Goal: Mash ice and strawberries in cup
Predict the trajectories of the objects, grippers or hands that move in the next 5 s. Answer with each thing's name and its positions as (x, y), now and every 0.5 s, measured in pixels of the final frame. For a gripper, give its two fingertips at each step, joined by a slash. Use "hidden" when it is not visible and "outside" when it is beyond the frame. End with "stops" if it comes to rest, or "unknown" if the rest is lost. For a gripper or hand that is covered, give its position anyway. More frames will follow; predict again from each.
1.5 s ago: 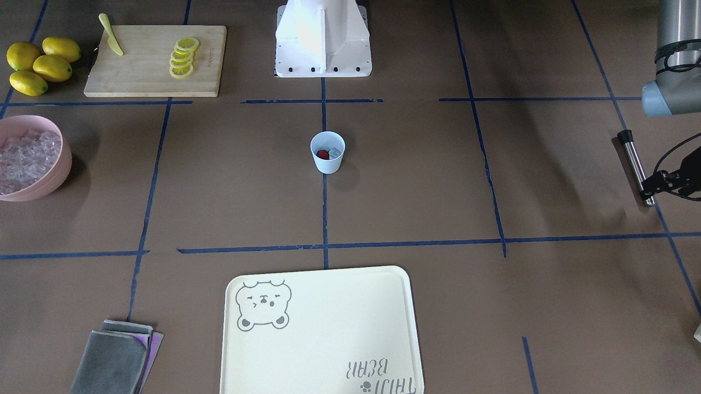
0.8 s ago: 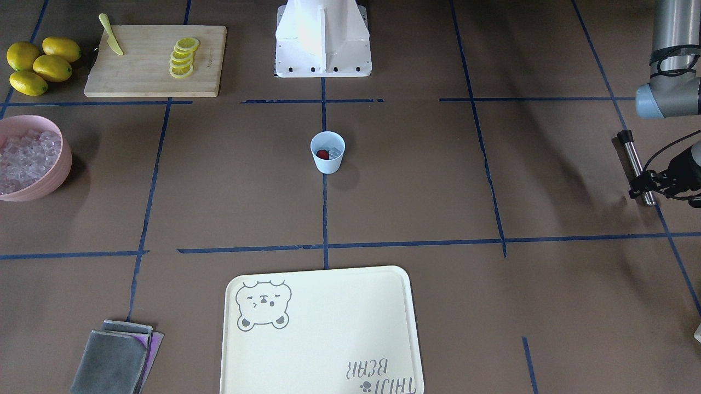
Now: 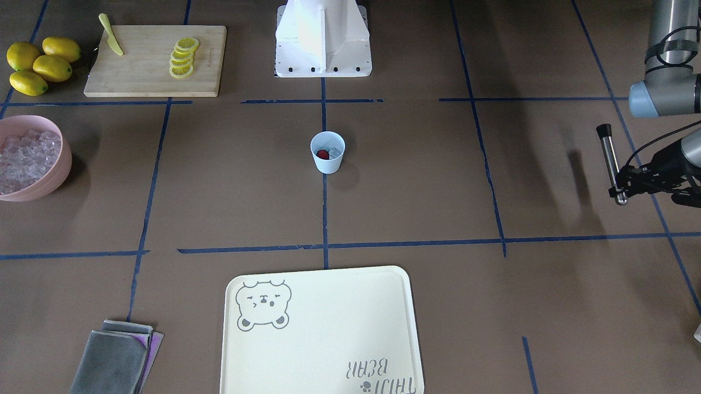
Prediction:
steel muddler with black tip: (612, 164) (519, 148) (426, 132) (346, 117) (319, 106) (317, 116) (318, 125) (320, 135) (332, 139) (346, 143) (361, 147)
robot's left gripper: (622, 196)/(612, 195) (551, 196)/(541, 189) (400, 153)/(391, 141) (329, 124)/(321, 111) (306, 96)/(299, 83) (303, 103)/(297, 91) (305, 115)/(298, 103) (308, 127)/(301, 116) (309, 129)/(302, 118) (305, 113)/(298, 101) (349, 146)/(337, 135)

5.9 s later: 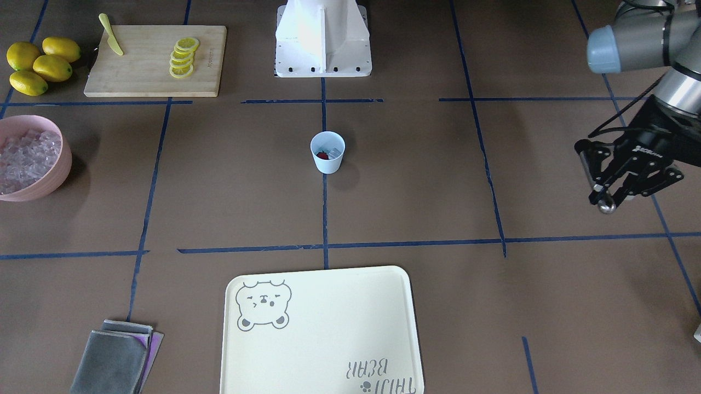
steel muddler with black tip: (594, 175) (622, 163) (634, 159) (637, 161) (639, 163) (635, 165) stops
robot's left gripper: (604, 210)/(588, 205) (644, 188)/(632, 187) (660, 193)/(649, 193) (664, 195)/(652, 196) (658, 193)/(647, 194) (649, 194)/(637, 195) (650, 194)/(632, 195) (647, 190)/(616, 189) outside/(659, 160) outside outside

